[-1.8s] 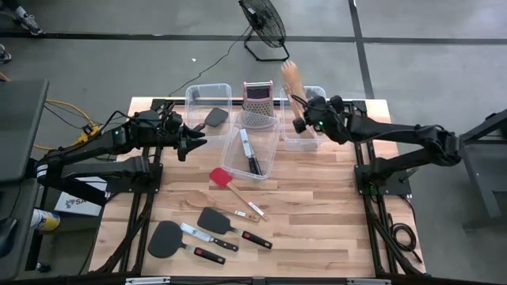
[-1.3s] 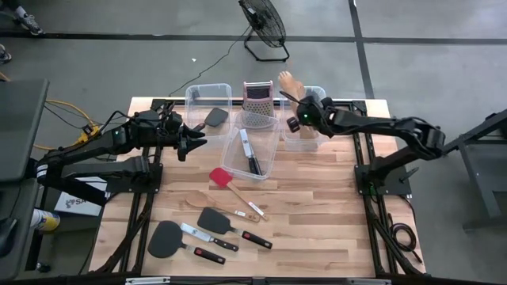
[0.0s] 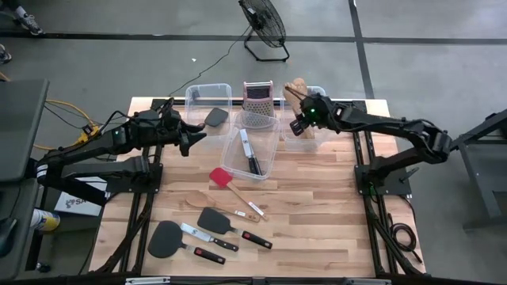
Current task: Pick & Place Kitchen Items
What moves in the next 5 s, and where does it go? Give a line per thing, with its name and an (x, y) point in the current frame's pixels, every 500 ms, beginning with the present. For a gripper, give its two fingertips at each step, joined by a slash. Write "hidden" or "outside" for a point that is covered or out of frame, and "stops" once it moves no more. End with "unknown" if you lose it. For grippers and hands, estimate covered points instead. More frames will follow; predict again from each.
robot's left gripper: (203, 127)/(206, 133) (201, 125)/(205, 129) (204, 135)/(207, 139) (213, 150)/(214, 153) (220, 168)/(220, 172) (225, 181)/(224, 192) (234, 190)/(229, 199) (242, 189)/(236, 198) (229, 202)/(223, 211) (226, 215)/(220, 225) (239, 223)/(232, 232)
robot's right gripper: (296, 115)/(301, 111) (300, 109)/(304, 105) (309, 112)/(313, 107) (316, 110)/(320, 105) (320, 111)/(323, 105) (323, 115)/(326, 110) (322, 120)/(325, 115) (321, 122)/(324, 117) (321, 122)/(324, 117) (321, 123)/(324, 118) (320, 139)/(322, 135)

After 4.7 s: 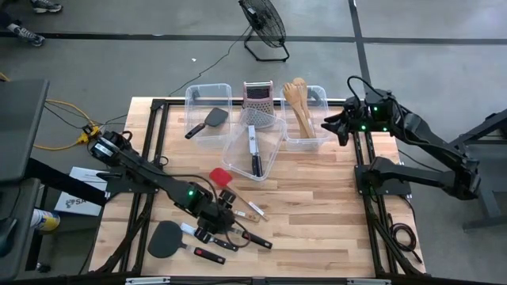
black square turner with red logo: (232, 227) (232, 227) (232, 227) (232, 227) (233, 226) (237, 237) (244, 203) (232, 155) (211, 106) (202, 88) (204, 88)
robot's left gripper: (231, 218)/(224, 227) (242, 227)/(235, 236) (242, 230)/(236, 239) (243, 227)/(238, 237) (241, 230)/(240, 234) (245, 238)/(245, 242) (257, 205)/(257, 209) (229, 144)/(232, 147) (204, 97)/(208, 99) (198, 84)/(202, 84) (202, 82)/(206, 81)
robot's right gripper: (321, 125)/(324, 121) (320, 147)/(321, 142) (321, 158)/(322, 153) (321, 165)/(323, 159) (322, 167)/(323, 161) (322, 168)/(323, 162) (323, 169)/(323, 162) (323, 170)/(323, 163) (321, 159)/(322, 152) (322, 146)/(325, 140) (323, 140)/(326, 134)

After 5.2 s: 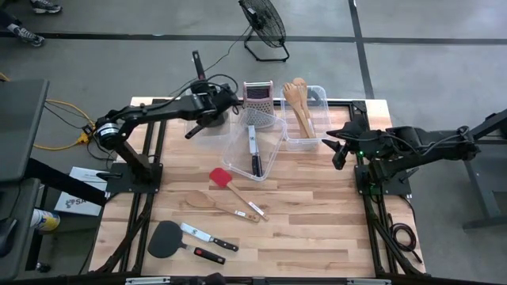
black square turner with red logo: (205, 89) (208, 95) (211, 100) (215, 105) stops
robot's left gripper: (203, 85)/(206, 84) (206, 90)/(209, 89) (209, 95)/(212, 94) (208, 99)/(216, 96) (207, 89)/(217, 88) (212, 93)/(221, 98) (219, 123)/(225, 131) (224, 159)/(226, 168) (220, 198)/(220, 208) (218, 216)/(214, 233) (220, 229)/(214, 244)
robot's right gripper: (323, 140)/(327, 133) (323, 140)/(326, 133) (324, 141)/(327, 135) (324, 141)/(328, 135) (324, 142)/(328, 136) (324, 143)/(328, 136) (324, 145)/(327, 139) (323, 151)/(326, 144) (323, 156)/(325, 149) (324, 157)/(326, 151) (327, 160)/(329, 154)

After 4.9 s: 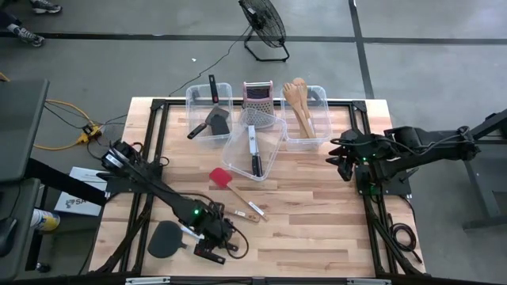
knife with riveted black handle: (210, 237) (210, 237) (209, 238) (208, 234) (208, 225) (215, 195) (227, 153) (241, 119) (265, 113) (274, 113) (278, 116)
robot's left gripper: (220, 227)/(215, 243) (219, 230)/(213, 244) (218, 230)/(213, 241) (216, 235)/(214, 238) (208, 228)/(207, 231) (225, 188)/(224, 192) (238, 152)/(236, 154) (247, 121)/(244, 122) (270, 118)/(267, 119) (279, 119)/(276, 119) (282, 120)/(279, 121)
robot's right gripper: (327, 160)/(329, 154) (327, 160)/(330, 154) (327, 160)/(330, 154) (327, 160)/(330, 154) (327, 162)/(329, 156) (322, 166)/(323, 159) (317, 167)/(317, 160) (293, 154)/(293, 147) (287, 140)/(286, 132) (289, 132)/(287, 123) (288, 136)/(283, 129)

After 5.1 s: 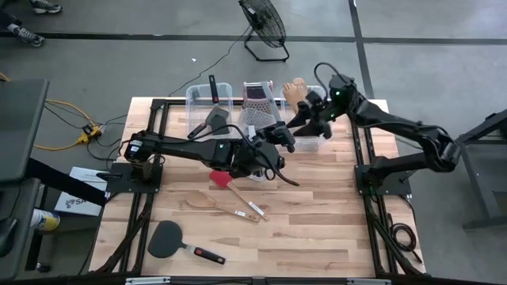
knife with riveted black handle: (278, 116) (279, 117) (279, 117) (280, 117) (280, 114) (280, 104) (280, 97) (274, 104) (269, 112) (256, 126) (254, 136)
robot's left gripper: (282, 121)/(279, 122) (283, 122)/(280, 123) (283, 123)/(280, 123) (283, 123)/(280, 124) (285, 122)/(278, 124) (275, 112)/(270, 119) (250, 116)/(254, 128) (240, 118)/(244, 128) (227, 129)/(230, 136) (223, 139)/(225, 146) (223, 139)/(226, 145)
robot's right gripper: (292, 134)/(286, 127) (295, 136)/(286, 129) (286, 146)/(277, 140) (284, 140)/(280, 137) (283, 139)/(280, 136) (280, 125)/(278, 122) (279, 116)/(278, 114) (270, 117)/(271, 116) (265, 126)/(267, 125) (250, 142)/(252, 140) (252, 156)/(254, 154)

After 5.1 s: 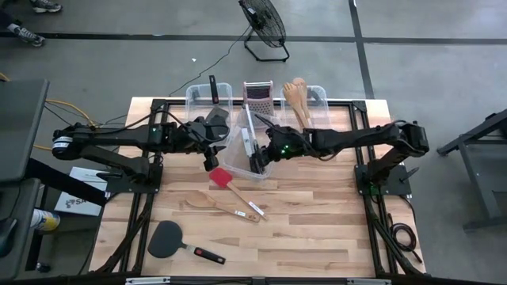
knife with riveted black handle: (253, 138) (253, 139) (253, 142) (252, 147) (251, 150) stops
robot's left gripper: (223, 139)/(226, 145) (223, 138)/(226, 145) (223, 138)/(226, 145) (223, 138)/(226, 145) (218, 134)/(221, 141) (218, 150)/(219, 156) (212, 163)/(213, 168) (214, 186)/(214, 193) (215, 201)/(215, 208) (220, 199)/(216, 211) (220, 197)/(215, 209)
robot's right gripper: (253, 155)/(256, 153) (255, 154)/(259, 152) (254, 156)/(258, 154) (254, 158)/(258, 156) (257, 149)/(260, 147) (283, 130)/(284, 125) (304, 116)/(306, 108) (310, 116)/(312, 105) (311, 115)/(314, 104) (313, 115)/(316, 105) (314, 117)/(318, 107)

